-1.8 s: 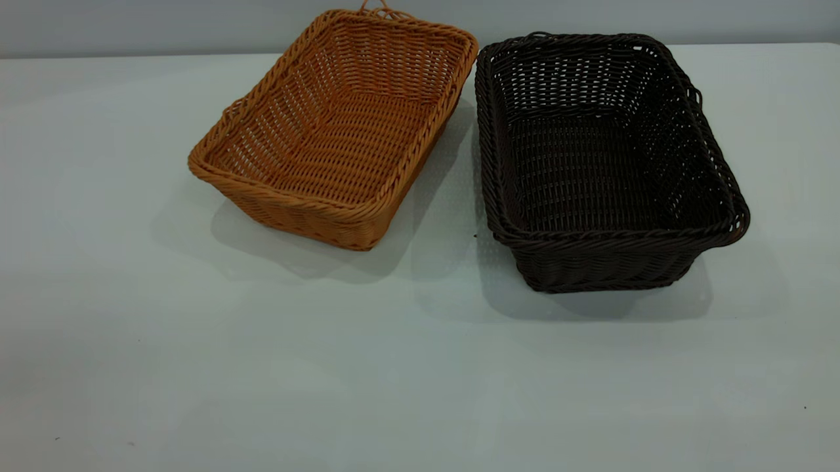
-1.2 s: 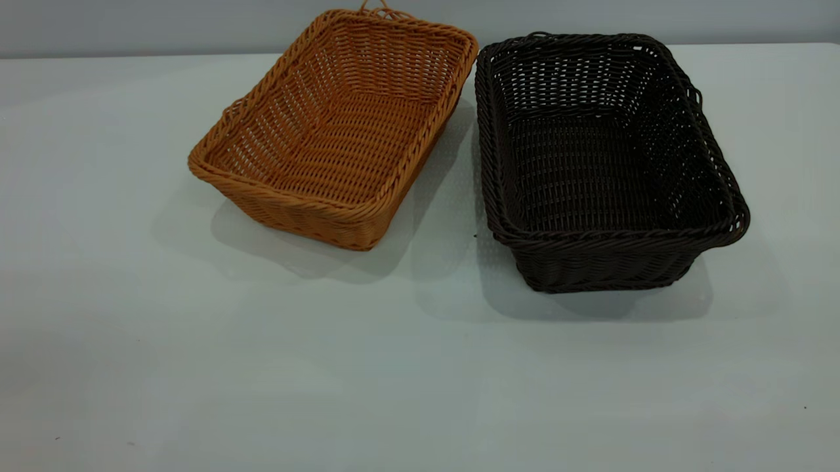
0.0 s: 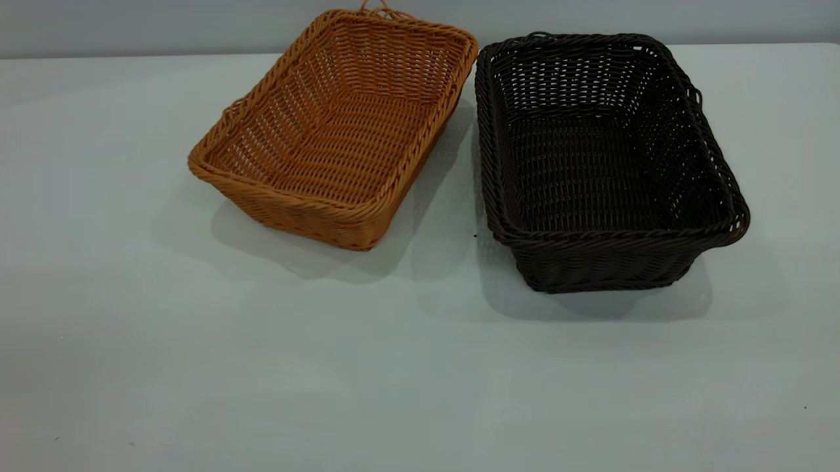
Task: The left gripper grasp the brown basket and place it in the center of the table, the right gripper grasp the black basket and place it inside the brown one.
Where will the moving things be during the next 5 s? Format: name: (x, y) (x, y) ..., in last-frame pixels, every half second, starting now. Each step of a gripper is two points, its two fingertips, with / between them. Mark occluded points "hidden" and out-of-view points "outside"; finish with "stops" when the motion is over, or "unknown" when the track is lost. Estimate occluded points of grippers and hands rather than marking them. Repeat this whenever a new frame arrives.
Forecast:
brown wicker basket: (336, 131) (336, 131) (336, 131) (336, 131) (336, 131) (334, 126) (333, 121) (329, 113) (295, 47) (278, 14) (278, 13)
robot's left gripper: outside outside outside outside outside (252, 23)/(297, 34) (273, 77)/(301, 83) (283, 35)/(289, 36) outside outside outside
robot's right gripper: outside outside outside outside outside outside outside outside (764, 45)/(825, 133) (661, 139)/(705, 211) (633, 186)/(668, 250)

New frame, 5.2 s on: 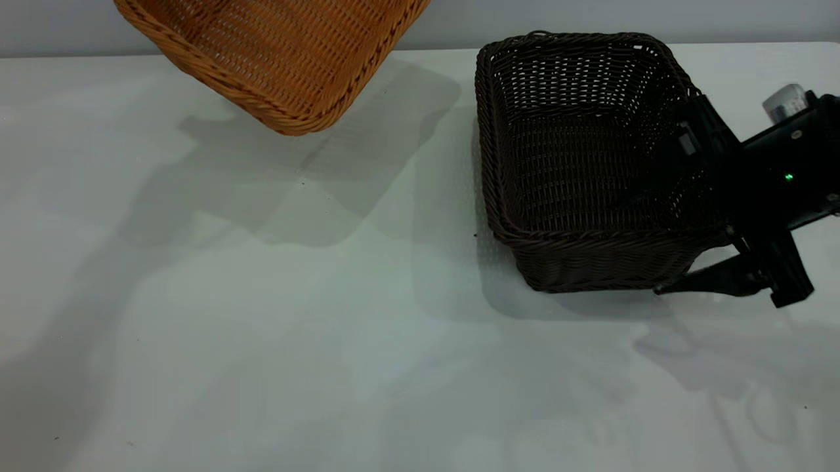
brown wicker basket: (278, 13) (270, 16) (255, 16) (245, 46) (375, 155) (402, 188) (429, 220) (444, 239) stops
black wicker basket: (608, 161) (602, 160) (585, 155) (707, 84) (839, 0) (831, 0) (822, 0) (725, 17) (506, 99) (437, 155) (441, 193)
robot's left gripper: outside outside outside outside (379, 40)/(381, 45) (468, 120)/(468, 127) (472, 74)/(477, 114) outside outside outside outside
robot's right gripper: (626, 194)/(661, 256) (642, 206)/(676, 255) (666, 207)/(679, 223) (835, 106)/outside outside outside outside outside (706, 23)/(715, 30) (637, 105)/(645, 110) (634, 135)/(643, 140)

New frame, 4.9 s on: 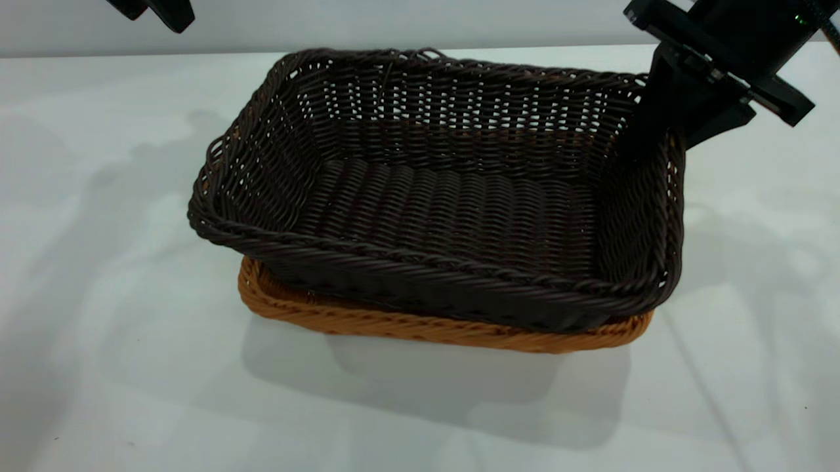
black wicker basket: (440, 190) (449, 207) stops
robot's right gripper: (635, 134)/(643, 139) (618, 109)/(650, 126) outside/(683, 9) outside outside stops

